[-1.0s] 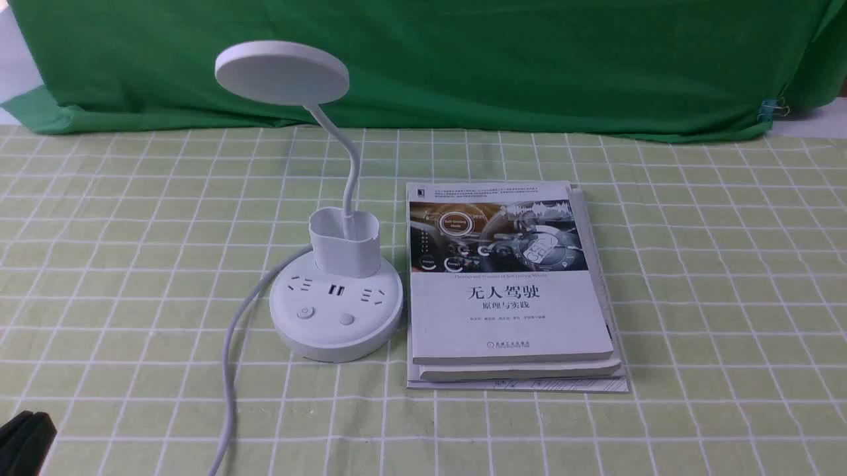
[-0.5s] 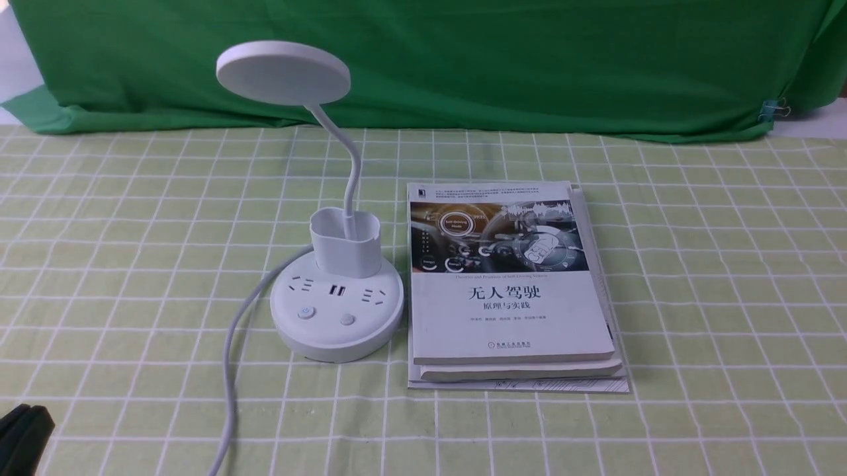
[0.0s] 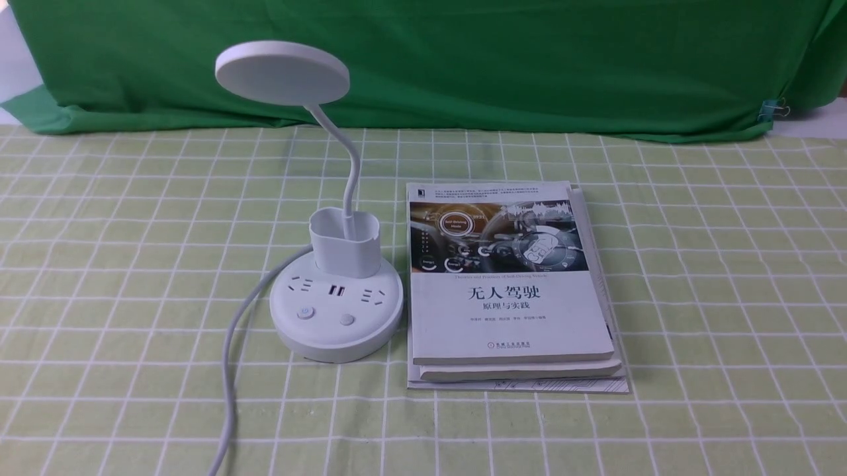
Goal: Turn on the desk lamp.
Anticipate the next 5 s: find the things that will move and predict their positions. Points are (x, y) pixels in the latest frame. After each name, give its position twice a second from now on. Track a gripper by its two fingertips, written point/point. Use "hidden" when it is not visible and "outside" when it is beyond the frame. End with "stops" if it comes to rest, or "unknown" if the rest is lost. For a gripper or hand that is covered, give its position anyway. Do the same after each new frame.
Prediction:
robot's left gripper: outside outside (98, 241)/(101, 241) (233, 284)/(235, 284) (341, 316)/(343, 317) (349, 305)/(351, 306) (353, 309)/(355, 310) (354, 307)/(355, 307) (349, 312)/(350, 313) (349, 315)/(351, 316) (353, 320)/(355, 321)

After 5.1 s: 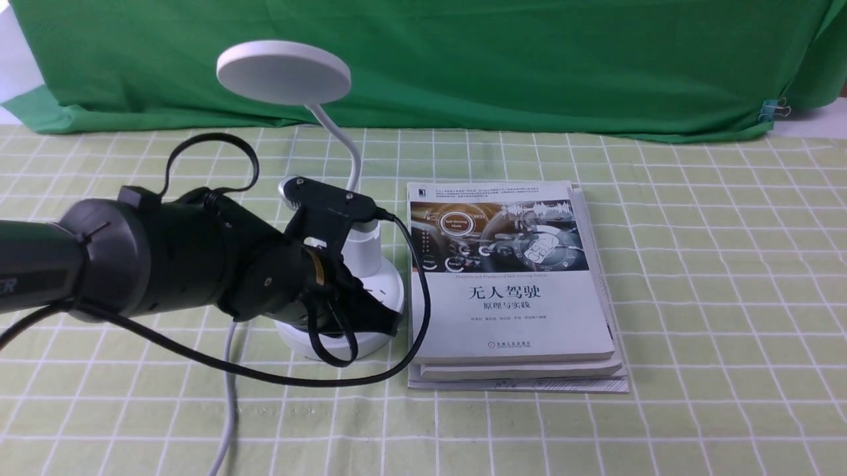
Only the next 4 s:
robot's left gripper: (353, 317)/(355, 318) (309, 298)/(311, 298) (183, 340)/(186, 341) (83, 345)/(86, 346) (51, 377)/(53, 378) (23, 437)/(26, 437) (18, 433)/(21, 434) stops

